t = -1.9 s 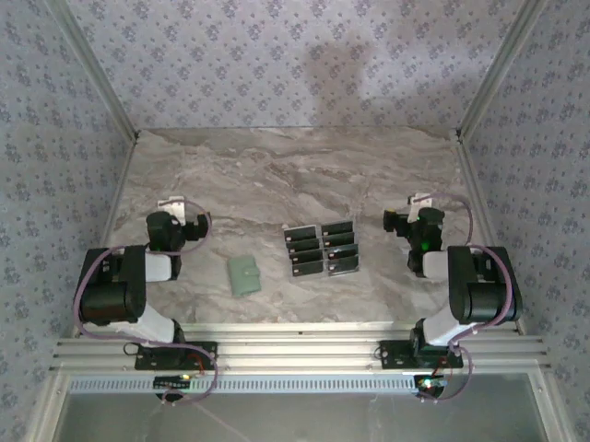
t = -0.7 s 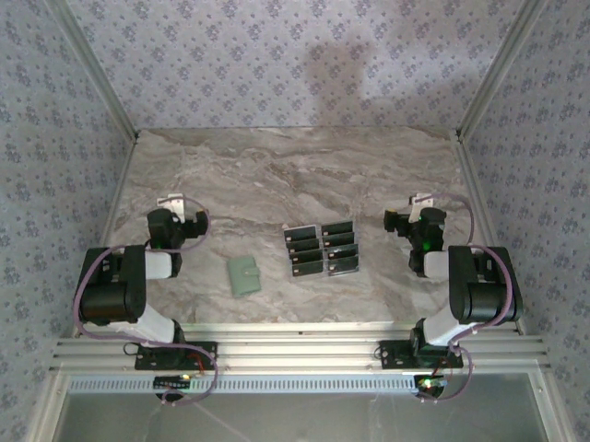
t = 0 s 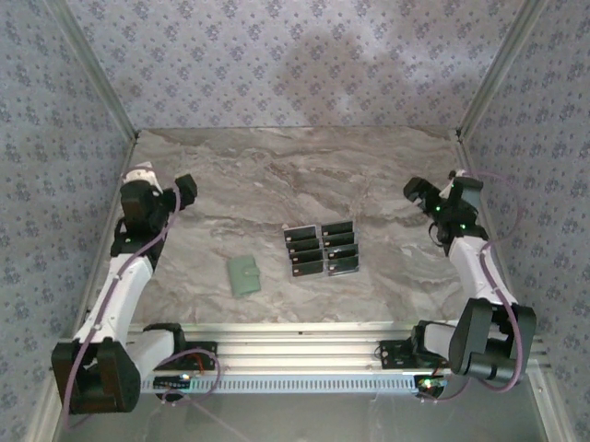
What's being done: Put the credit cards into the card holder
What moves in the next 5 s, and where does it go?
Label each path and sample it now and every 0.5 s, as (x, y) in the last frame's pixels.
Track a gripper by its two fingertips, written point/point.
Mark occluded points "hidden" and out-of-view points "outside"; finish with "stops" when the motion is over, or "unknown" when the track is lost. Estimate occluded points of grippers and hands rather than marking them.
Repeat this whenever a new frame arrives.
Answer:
clear tiered stand with black cards: (322, 249) (322, 249) (322, 248) (329, 246) (345, 238) (348, 237) (352, 236) (354, 234) (363, 225) stops
black credit card: (308, 268) (308, 268) (308, 267) (313, 263) (325, 252) hidden hidden hidden hidden (339, 227) (339, 227)
robot's left gripper: (154, 189)/(185, 178) (204, 236)/(233, 226) (232, 254)/(264, 249) (253, 237)/(285, 234) (277, 218)/(308, 217) (272, 212)/(303, 212) (212, 223)/(243, 213) (201, 239)/(232, 227) (204, 244)/(234, 232) (174, 248)/(200, 227) (167, 244)/(191, 222)
robot's right gripper: (410, 184)/(433, 201) (344, 246)/(372, 248) (347, 273)/(377, 276) (350, 273)/(379, 278) (359, 267)/(388, 276) (340, 262)/(368, 266) (296, 264)/(325, 263) (285, 249)/(313, 249) (291, 216)/(317, 218) (253, 262)/(277, 254) (238, 270)/(257, 261)

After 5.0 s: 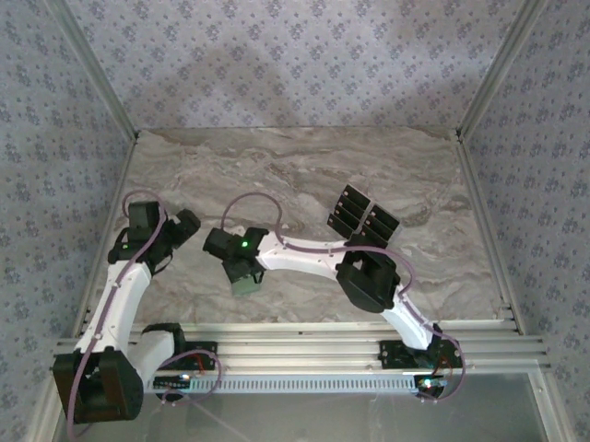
green card holder wallet: (244, 275) (244, 275) (255, 266) (267, 256) (274, 253) (274, 251) (274, 251) (274, 251) (272, 252) (266, 252) (265, 253)
robot's left gripper: (167, 244)/(191, 222) (168, 243)/(192, 221) (170, 242)/(194, 220) (190, 253)/(213, 234) (222, 249)/(243, 231) (240, 244)/(258, 227) (249, 243)/(261, 231) (259, 237)/(259, 237) (252, 234)/(252, 234) stops
robot's right gripper: (238, 270)/(257, 261) (243, 273)/(256, 266) (250, 268)/(251, 268) (269, 248)/(269, 247) (275, 246)/(276, 245) (273, 244)/(273, 243) (272, 243)/(272, 243) (276, 246)/(276, 246) (291, 242)/(291, 242) (276, 249)/(293, 246) (262, 247)/(277, 244)

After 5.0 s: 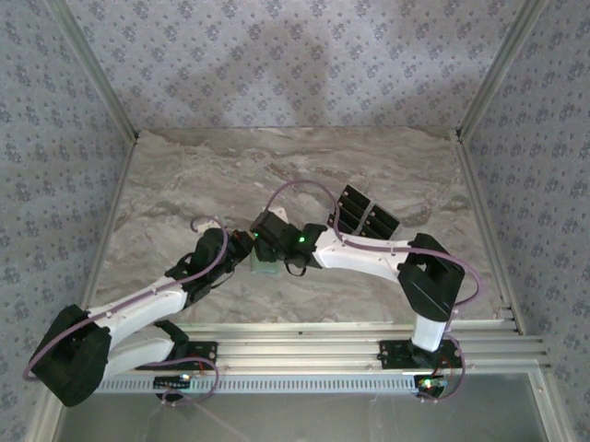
green card holder wallet: (265, 253) (264, 257) (266, 261) (270, 265) (273, 266) (274, 266) (275, 267) (276, 269) (278, 271) (287, 271) (291, 271)
robot's left gripper: (250, 237)/(250, 237) (249, 238)/(249, 238) (246, 245)/(246, 245) (234, 255)/(255, 244) (244, 260)/(266, 252) (252, 259)/(275, 253) (253, 260)/(275, 254) (252, 256)/(275, 249) (243, 264)/(266, 255) (232, 270)/(252, 261) (226, 280)/(246, 271)
robot's right gripper: (262, 247)/(277, 244) (267, 251)/(268, 251) (295, 259)/(295, 259) (289, 254)/(289, 254) (287, 251)/(288, 250) (286, 250)/(287, 250) (287, 250)/(287, 250) (287, 250)/(288, 250) (302, 257)/(303, 257) (311, 258)/(312, 258) (322, 265)/(323, 265)

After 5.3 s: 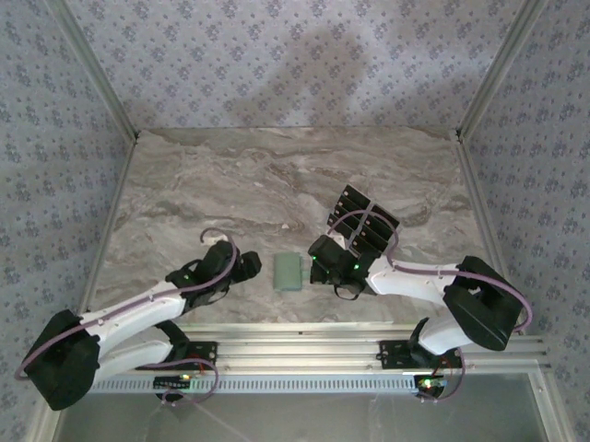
robot's left gripper: (232, 268)/(254, 259) (246, 252)/(270, 246) (250, 259)/(273, 253) (249, 260)/(272, 255) (251, 259)/(275, 254) (233, 274)/(257, 270) (234, 272)/(259, 270) (239, 259)/(265, 255) (230, 274)/(253, 271) stops
robot's right gripper: (319, 269)/(319, 269) (301, 248)/(301, 248) (301, 250)/(301, 250) (299, 252)/(300, 252) (299, 252)/(299, 252) (317, 266)/(318, 266) (316, 266)/(324, 267) (295, 254)/(312, 254) (287, 267)/(302, 266) (285, 269)/(300, 269) (276, 266)/(290, 267)

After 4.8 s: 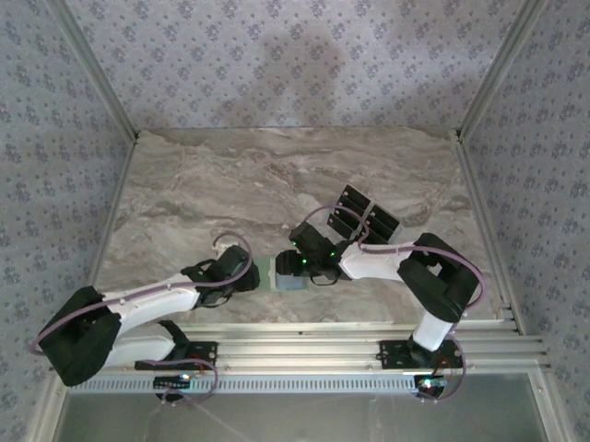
black credit card: (339, 227) (339, 227) (339, 227) (339, 227) hidden hidden (339, 227) (339, 227) (339, 227) (331, 225) (320, 226)
robot's left gripper: (231, 277)/(253, 274) (231, 277)/(252, 274) (224, 279)/(244, 274) (216, 281)/(233, 275) (214, 284)/(235, 276) (224, 267)/(255, 261) (232, 263)/(264, 258) stops
robot's right gripper: (280, 266)/(294, 267) (272, 266)/(286, 268) (258, 265)/(272, 267) (236, 262)/(249, 262) (235, 239)/(249, 240) (323, 229)/(338, 229) (347, 239)/(360, 235) (338, 224)/(348, 220) (340, 225)/(345, 222) (339, 223)/(340, 223) (335, 220)/(336, 220)

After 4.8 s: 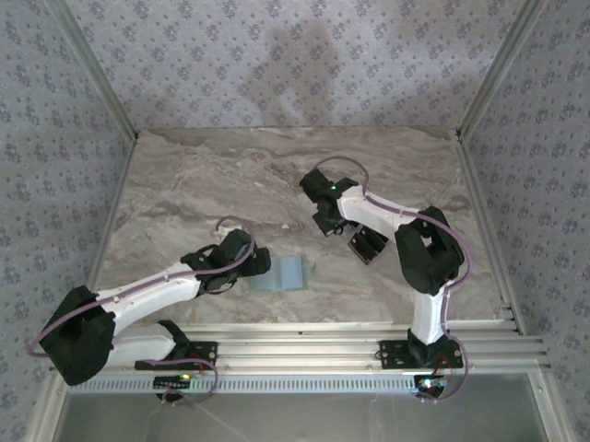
black credit card: (324, 223) (314, 231) (304, 239) (299, 258) (296, 269) (292, 267) (287, 265) (287, 265) (289, 267) (285, 266) (282, 267)
robot's left gripper: (231, 262)/(263, 257) (227, 261)/(259, 257) (229, 269)/(261, 271) (227, 270)/(260, 272) (218, 276)/(251, 276) stops
robot's right gripper: (336, 222)/(337, 222) (327, 209)/(328, 209) (308, 241)/(308, 241) (298, 267)/(299, 267) (301, 269)/(301, 269) (296, 267)/(297, 267) (290, 262)/(290, 262) (294, 266)/(294, 266) (295, 267)/(295, 267) (289, 266)/(290, 266) (285, 265)/(286, 265)

